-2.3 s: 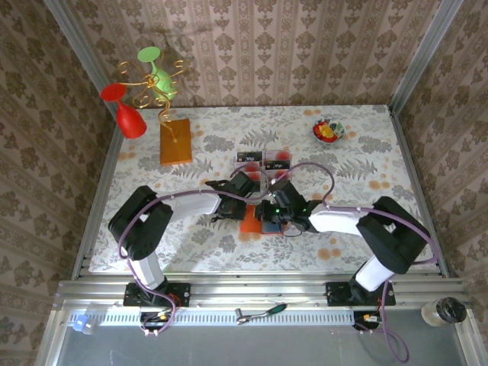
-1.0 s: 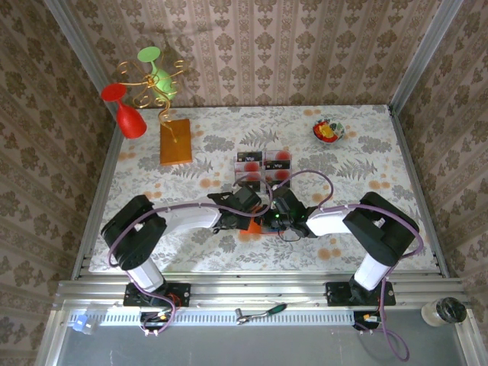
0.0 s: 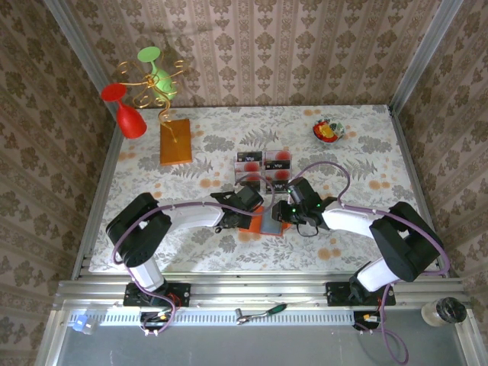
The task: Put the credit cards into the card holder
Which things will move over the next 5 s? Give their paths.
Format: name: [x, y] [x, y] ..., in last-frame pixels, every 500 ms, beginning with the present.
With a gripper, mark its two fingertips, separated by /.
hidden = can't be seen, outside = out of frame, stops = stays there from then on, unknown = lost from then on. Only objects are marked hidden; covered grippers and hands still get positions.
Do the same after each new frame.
robot's left gripper: [234, 215]/[244, 217] [237, 212]/[247, 215] [239, 212]/[251, 216] [237, 214]/[252, 220] [244, 212]/[259, 218] [240, 212]/[256, 218] [236, 209]/[251, 214] [240, 211]/[253, 216] [247, 214]/[257, 218] [248, 219]/[257, 223] [248, 217]/[259, 222]
robot's right gripper: [274, 213]/[280, 214] [274, 214]/[280, 215] [272, 214]/[276, 215] [269, 213]/[274, 214] [267, 211]/[272, 212] [269, 212]/[270, 212] [259, 214]/[259, 214] [256, 215]/[257, 215] [257, 215]/[257, 215] [268, 206]/[269, 206] [275, 210]/[276, 210]

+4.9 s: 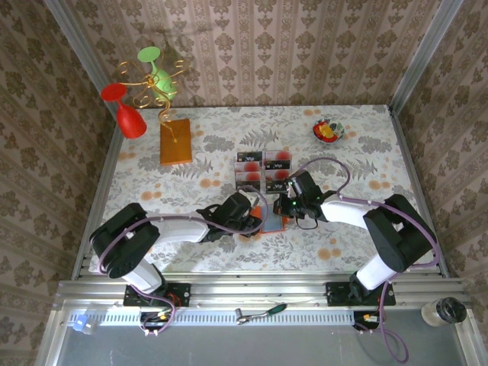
robot's right gripper: [274, 209]/[275, 209] [275, 214]/[276, 214] [272, 214]/[273, 214] [267, 210]/[276, 212] [273, 211]/[274, 212] [270, 214]/[271, 214] [267, 213]/[268, 213] [267, 213]/[268, 213] [266, 213]/[267, 213] [263, 205]/[272, 208] [264, 210]/[273, 213]

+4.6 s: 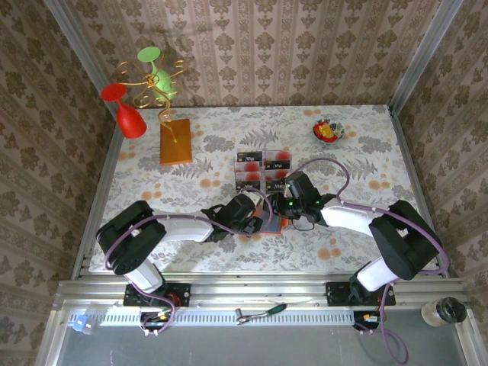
robot's left gripper: [246, 215]/[258, 222] [246, 215]/[258, 221] [236, 212]/[250, 217] [221, 209]/[236, 212] [222, 213]/[236, 217] [225, 216]/[239, 220] [231, 217]/[244, 222] [231, 218]/[243, 223] [225, 210]/[245, 217] [199, 195]/[224, 193] [202, 188]/[227, 185]
robot's right gripper: [264, 206]/[273, 209] [262, 209]/[272, 212] [250, 207]/[262, 211] [241, 209]/[254, 213] [243, 211]/[253, 214] [249, 214]/[250, 214] [249, 215]/[251, 216] [253, 208]/[254, 209] [254, 218]/[255, 218] stops

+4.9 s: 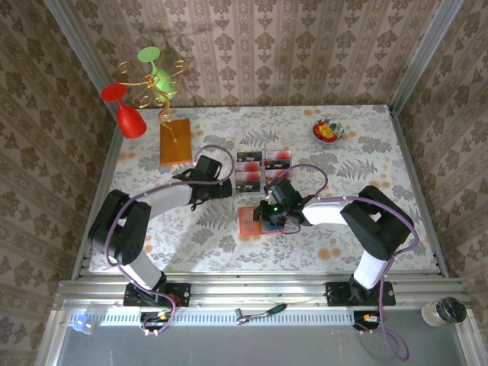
clear acrylic card stand: [263, 172] [273, 167] [281, 164] [282, 164] [282, 164] [282, 164] [282, 164] [282, 165] [282, 165] [279, 169] [278, 170]
black VIP credit card: hidden [287, 181] [292, 181] hidden hidden hidden [292, 181] [292, 181] [291, 182] [287, 188] [284, 191]
robot's left gripper: [200, 190]/[225, 188] [212, 175]/[237, 174] [223, 166]/[247, 166] [214, 199]/[239, 200] [217, 212]/[242, 214] stops
robot's right gripper: [254, 218]/[254, 218] [254, 218]/[254, 218] [253, 218]/[254, 218] [252, 218]/[253, 218] [252, 216]/[252, 216] [263, 187]/[271, 189] [282, 172]/[294, 169] [288, 179]/[298, 174] [292, 178]/[298, 175] [289, 185]/[294, 183] [286, 188]/[292, 184]

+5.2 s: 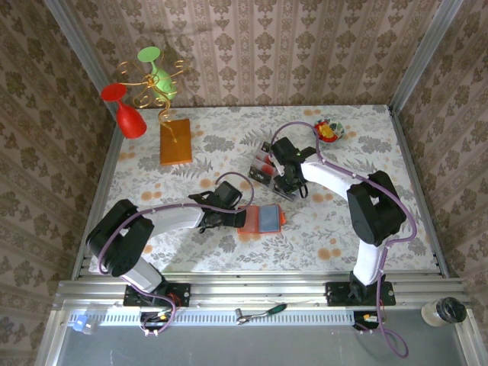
black VIP credit card: [284, 191] [281, 188] [278, 184] [267, 199] [260, 211] [259, 215] [258, 217] [258, 217] [262, 213] stops
robot's right gripper: [286, 187]/[291, 184] [286, 185]/[286, 185] [282, 184]/[283, 184] [269, 202]/[269, 201] [262, 210]/[263, 209] [262, 216]/[262, 216] [262, 216]/[262, 216] [261, 216]/[262, 216] [267, 214]/[268, 214] stops

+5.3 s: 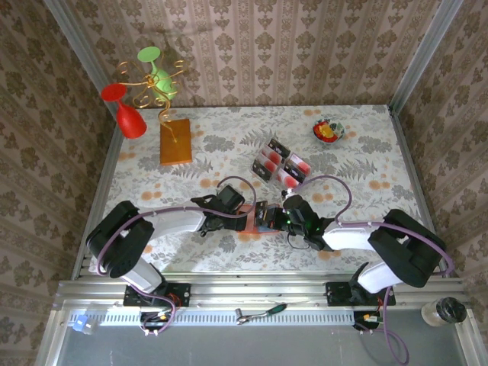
black VIP credit card: [260, 213] [259, 215] [260, 216] [260, 218] [259, 218] [257, 219] [255, 219] [254, 219] [251, 219] stops
robot's left gripper: [214, 215]/[239, 219] [214, 215]/[239, 219] [214, 215]/[239, 219] [214, 215]/[239, 219] [214, 215]/[239, 219] [213, 215]/[239, 219] [212, 215]/[238, 220] [209, 216]/[235, 220] [209, 216]/[234, 220] [202, 213]/[228, 215] [203, 216]/[229, 218]
robot's right gripper: [266, 214]/[267, 214] [266, 215]/[266, 215] [266, 217]/[267, 217] [267, 220]/[267, 220] [267, 221]/[267, 221] [265, 221]/[265, 221] [259, 220]/[263, 221] [261, 217]/[263, 218] [255, 218]/[256, 218] stops

